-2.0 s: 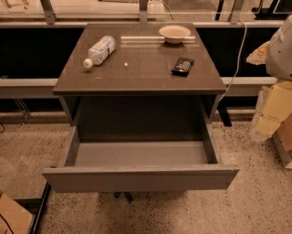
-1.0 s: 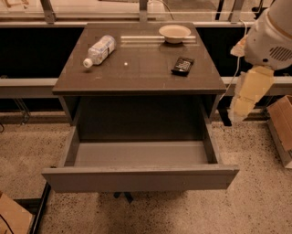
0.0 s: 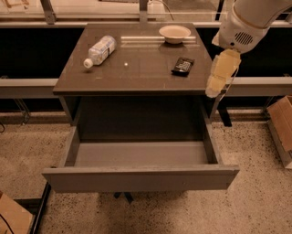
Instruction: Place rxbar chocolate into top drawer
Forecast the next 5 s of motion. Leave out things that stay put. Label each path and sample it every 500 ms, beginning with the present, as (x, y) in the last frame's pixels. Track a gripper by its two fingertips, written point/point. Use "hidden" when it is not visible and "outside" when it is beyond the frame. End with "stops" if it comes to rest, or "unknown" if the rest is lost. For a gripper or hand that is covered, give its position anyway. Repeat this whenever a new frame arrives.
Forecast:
robot gripper: (211, 94)/(215, 61) (207, 92)/(215, 64) (205, 86)/(214, 64) (206, 83)/(216, 64) (199, 80)/(210, 63) (190, 77)/(200, 63) (180, 75)/(191, 62) (177, 73)/(187, 62) (173, 71)/(183, 62) (172, 69)/(180, 62) (175, 67)/(179, 63)

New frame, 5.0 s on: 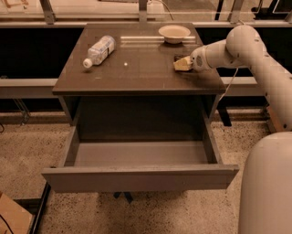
robot gripper: (175, 67)/(179, 63) (175, 67)/(179, 63) (176, 67)/(179, 63) (176, 67)/(179, 63) (175, 67)/(179, 62) (167, 71)/(177, 59) (165, 69)/(176, 57) (169, 66)/(177, 58) (173, 64)/(179, 59) (178, 63)/(181, 60) (176, 65)/(180, 60)

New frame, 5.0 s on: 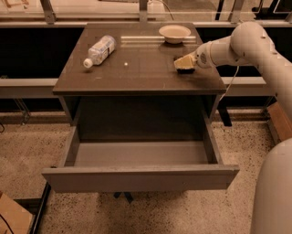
black rxbar chocolate bar: (184, 65) (184, 65) (184, 65) (184, 65) (184, 65) (184, 65) (184, 65) (182, 64) (180, 63) (183, 67) (196, 82)
robot gripper: (176, 65)/(180, 60) (183, 63)/(185, 60) (184, 65)/(185, 62) (173, 67)/(181, 59) (169, 68)/(179, 58) (167, 70)/(178, 60) (167, 73)/(179, 62) (169, 70)/(178, 62) (172, 68)/(176, 61) (179, 71)/(181, 66) (194, 87)/(196, 81)

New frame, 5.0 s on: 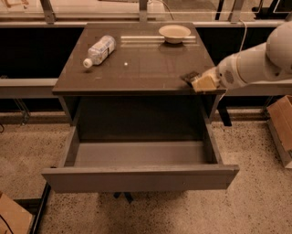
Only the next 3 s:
black rxbar chocolate bar: (196, 82) (207, 111) (208, 128) (191, 126) (178, 124) (178, 133) (177, 154)
robot gripper: (194, 87)/(196, 81) (206, 115)/(207, 109) (202, 132)/(203, 127) (187, 130)/(188, 125) (176, 127)/(177, 122) (174, 131)/(177, 125) (174, 138)/(181, 126)

